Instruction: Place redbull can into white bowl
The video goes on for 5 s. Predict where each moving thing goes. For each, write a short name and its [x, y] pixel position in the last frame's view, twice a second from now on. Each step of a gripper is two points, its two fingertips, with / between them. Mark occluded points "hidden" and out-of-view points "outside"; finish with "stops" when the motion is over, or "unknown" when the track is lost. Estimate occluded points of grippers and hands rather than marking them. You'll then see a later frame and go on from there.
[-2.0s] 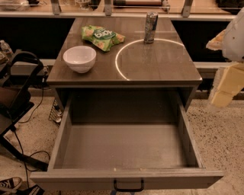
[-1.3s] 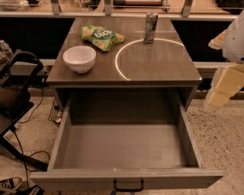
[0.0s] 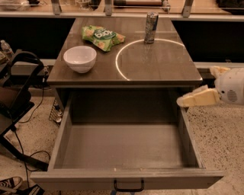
robot gripper: [178, 102]/[211, 69] [168, 87]/[205, 53] [160, 76]/[199, 46] [154, 67]/[192, 43] [148, 58]/[185, 39] [142, 45]/[179, 26] [140, 34]/[177, 14] [139, 31]/[174, 14] [137, 28]/[170, 15] [136, 25]/[165, 15] [135, 20]/[156, 14]

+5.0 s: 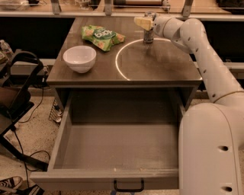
redbull can: [149, 27] [146, 28] [147, 23] [150, 16] [150, 12] [143, 17] [135, 18] [116, 16] [89, 21] [83, 34] [79, 41]
robot gripper: [135, 20]/[156, 14] [137, 20]/[151, 16] [140, 14]/[151, 11] [142, 6]/[154, 4] [141, 2]/[153, 0] [134, 6]/[146, 1] [125, 6]/[137, 1] [106, 6]/[118, 1] [77, 11]/[89, 5] [70, 25]/[85, 17] [66, 33]/[82, 24]

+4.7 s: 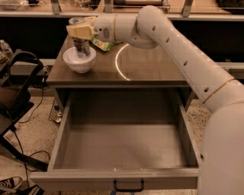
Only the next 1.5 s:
redbull can: [80, 38] [79, 43] [77, 44] [76, 44]
robot gripper: [67, 30]/[83, 21] [66, 35]/[81, 25] [63, 37]/[79, 26] [61, 38]/[77, 26]

